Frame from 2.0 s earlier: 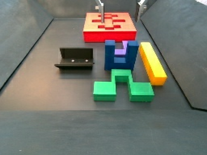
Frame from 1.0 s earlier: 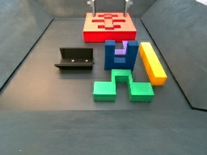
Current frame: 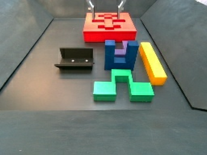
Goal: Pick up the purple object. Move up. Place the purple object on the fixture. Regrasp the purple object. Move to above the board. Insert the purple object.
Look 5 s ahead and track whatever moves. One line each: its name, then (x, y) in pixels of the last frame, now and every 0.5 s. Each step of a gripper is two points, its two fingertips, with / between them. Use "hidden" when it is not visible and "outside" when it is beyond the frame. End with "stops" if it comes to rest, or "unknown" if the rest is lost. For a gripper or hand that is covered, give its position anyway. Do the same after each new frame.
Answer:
gripper: (93, 18)/(116, 18) (93, 26)/(114, 27) (92, 30)/(112, 31) (91, 33)/(111, 34) (92, 35)/(112, 36) (93, 39)/(113, 39) (97, 43)/(116, 43) (98, 45)/(117, 44) (103, 44)/(112, 44) (103, 44)/(112, 44) (103, 43)/(111, 43)

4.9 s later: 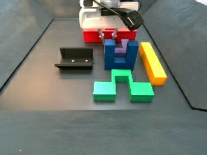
purple U-shaped block: (116, 48) (118, 48) (121, 39) (113, 34) (102, 26) (94, 18) (85, 14) (78, 12) (74, 12) (73, 14) (72, 16)
gripper: (103, 43)/(111, 43) (105, 43)/(113, 43) (105, 32)/(114, 32) (98, 25)/(108, 26) (89, 14)/(99, 16) (80, 3)/(90, 6) outside/(81, 1) outside/(73, 0) outside (53, 2)/(65, 3) (53, 4)/(65, 4)

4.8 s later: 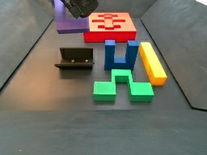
purple U-shaped block: (72, 16) (71, 15) (70, 15) (67, 18) (64, 29) (67, 38) (72, 44) (74, 48) (76, 50) stops
gripper: (53, 4)/(65, 4) (54, 3)/(66, 3) (52, 2)/(64, 2) (48, 3)/(60, 4) (45, 15)/(57, 16) (51, 25)/(62, 26) (56, 32)/(67, 33) (53, 35)/(73, 36) (46, 27)/(71, 28) (44, 23)/(69, 22) (47, 20)/(70, 19)

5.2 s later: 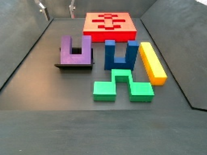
gripper: (48, 19)/(71, 17) (52, 14)/(74, 14) (56, 13)/(78, 14) (58, 13)/(80, 12) (51, 17)/(74, 15) (50, 20)/(75, 19) (54, 28)/(77, 27) (54, 34)/(77, 33) (52, 41)/(76, 40) (53, 43)/(76, 42) (59, 42)/(70, 42)

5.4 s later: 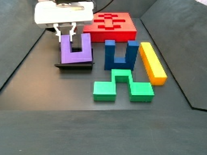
purple U-shaped block: (76, 49) (78, 49) (78, 43) (71, 1) hidden hidden hidden hidden hidden hidden hidden
gripper: (60, 42)/(71, 42) (63, 42)/(73, 41) (62, 38)/(73, 38) outside outside outside outside outside outside outside outside

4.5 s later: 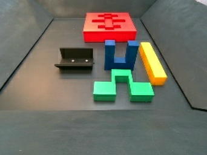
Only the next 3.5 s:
purple U-shaped block: hidden hidden (109, 0) (109, 2) (108, 6) (108, 8) (109, 9) (109, 11)
gripper: outside outside outside outside outside outside outside (98, 2)/(105, 2)

